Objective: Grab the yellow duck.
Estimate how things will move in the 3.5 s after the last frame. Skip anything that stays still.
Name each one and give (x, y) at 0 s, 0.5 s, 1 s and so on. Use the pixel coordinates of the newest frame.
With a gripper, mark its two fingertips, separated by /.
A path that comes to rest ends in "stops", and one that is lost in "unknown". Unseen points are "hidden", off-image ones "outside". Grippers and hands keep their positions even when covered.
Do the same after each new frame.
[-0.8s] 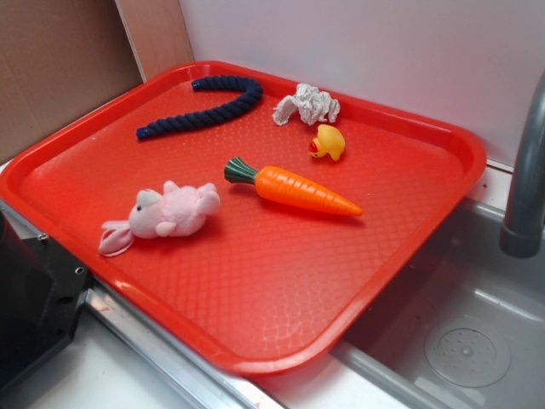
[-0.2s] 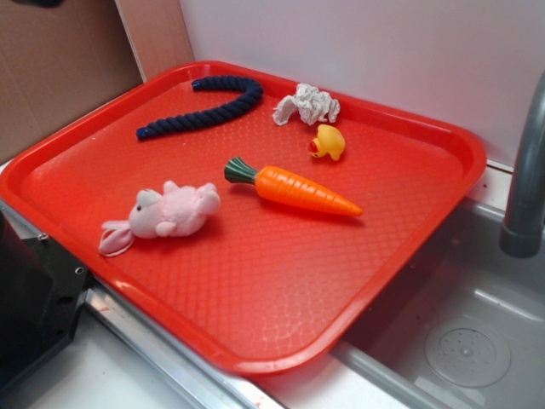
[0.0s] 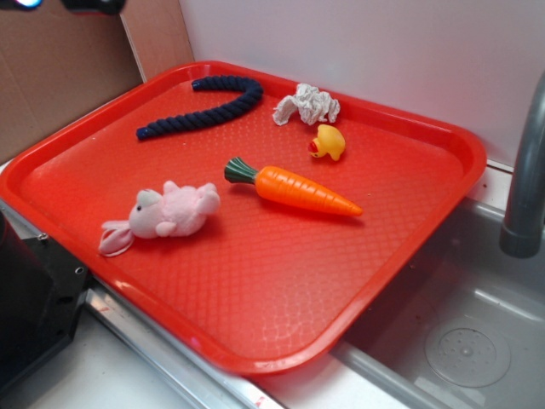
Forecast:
yellow rubber duck: (328, 142) (328, 142) (328, 142) (328, 142) (328, 142) (318, 126) (302, 99) (289, 78)
robot's right gripper: (39, 9)/(104, 11) (157, 49)/(233, 33) (250, 94)/(324, 79) (297, 118)/(367, 107) (298, 144)/(365, 136) (302, 158)/(352, 154) (303, 151)/(342, 150) (262, 85)/(300, 86)

